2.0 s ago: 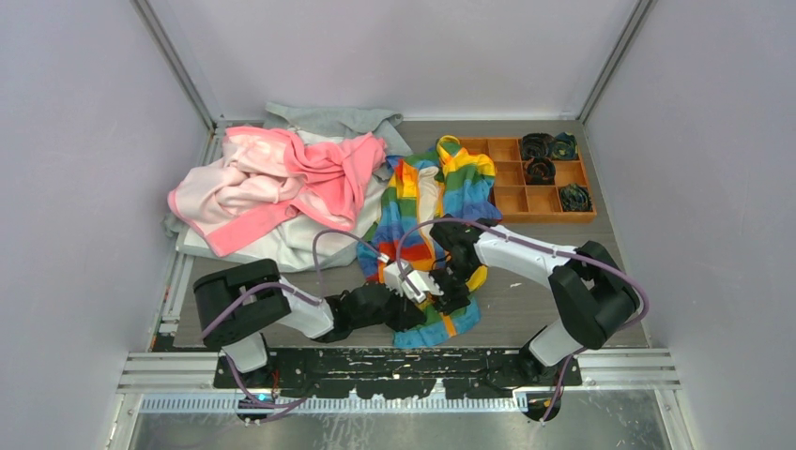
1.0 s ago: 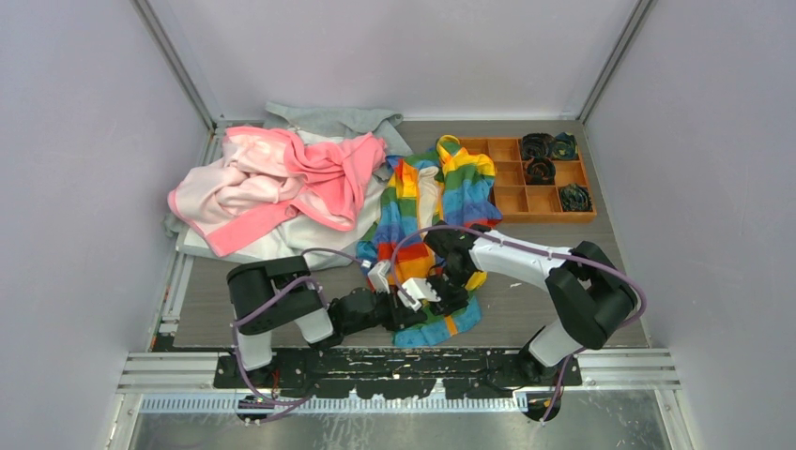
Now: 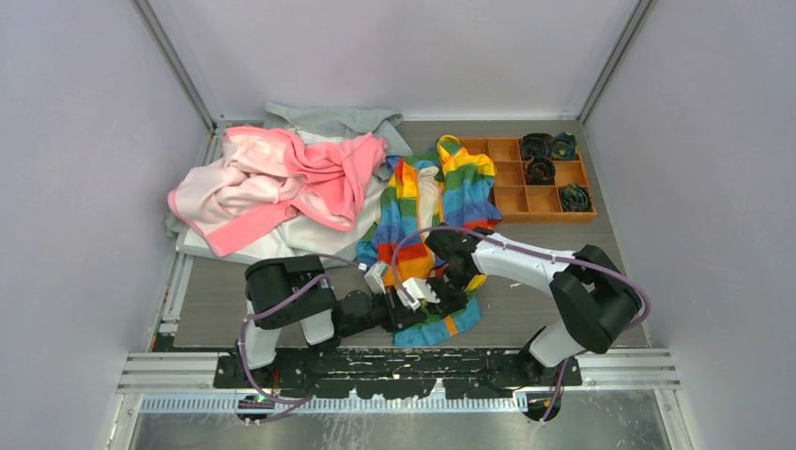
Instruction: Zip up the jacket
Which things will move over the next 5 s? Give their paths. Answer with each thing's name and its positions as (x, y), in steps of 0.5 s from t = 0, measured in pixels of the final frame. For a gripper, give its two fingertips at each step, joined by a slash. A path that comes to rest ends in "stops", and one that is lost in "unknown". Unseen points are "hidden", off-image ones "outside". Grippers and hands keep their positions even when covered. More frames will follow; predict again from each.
robot's left gripper: (424, 313)/(425, 313) (424, 313)/(425, 313) (424, 313)/(425, 313) (424, 313)/(425, 313) (410, 311)/(418, 310) (381, 281)/(402, 293) (402, 318)/(417, 352) (427, 302)/(445, 330) (434, 302)/(443, 316) (433, 311)/(434, 312) (432, 328)/(432, 329)
robot's right gripper: (440, 317)/(436, 311) (439, 317)/(436, 311) (438, 315)/(438, 315) (436, 307)/(436, 307) (432, 305)/(432, 305) (430, 298)/(430, 298) (428, 295)/(428, 295) (428, 296)/(428, 296) (427, 296)/(427, 296) (425, 289)/(425, 289) (427, 270)/(427, 270)

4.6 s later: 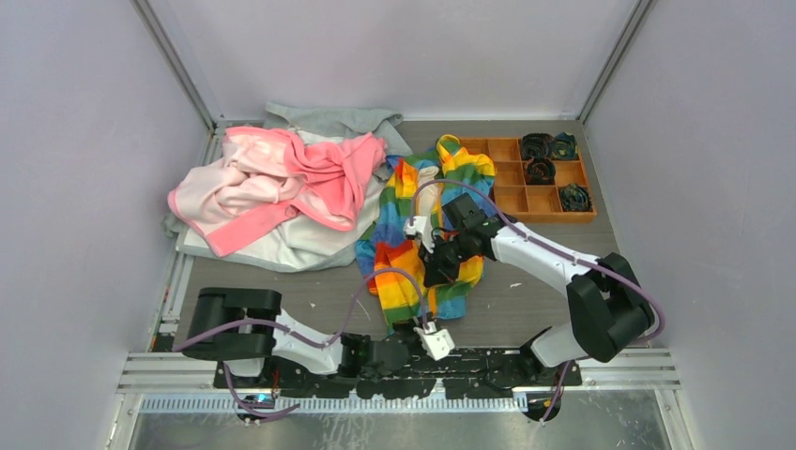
rainbow striped jacket: (427, 232) (428, 233) (429, 233) (431, 232) (432, 230) (432, 229) (432, 227) (433, 225) (432, 208) stops
robot's left gripper: (433, 315)/(434, 316) (429, 327)/(430, 329) (425, 320)/(426, 321) (424, 318)/(425, 319) (424, 319)/(425, 321) (422, 317)/(423, 318) (419, 318)/(420, 320) (416, 316)/(417, 318) (417, 297)/(424, 306) (384, 271)/(412, 288) (331, 226)/(370, 233)
robot's right gripper: (425, 282)/(425, 282) (427, 268)/(427, 268) (422, 229)/(422, 229) (422, 202)/(422, 202) (425, 171)/(425, 171) (425, 145)/(425, 145) (426, 127)/(426, 127) (431, 111)/(431, 111) (433, 93)/(433, 93) (437, 101)/(465, 81) (507, 113)/(549, 108)

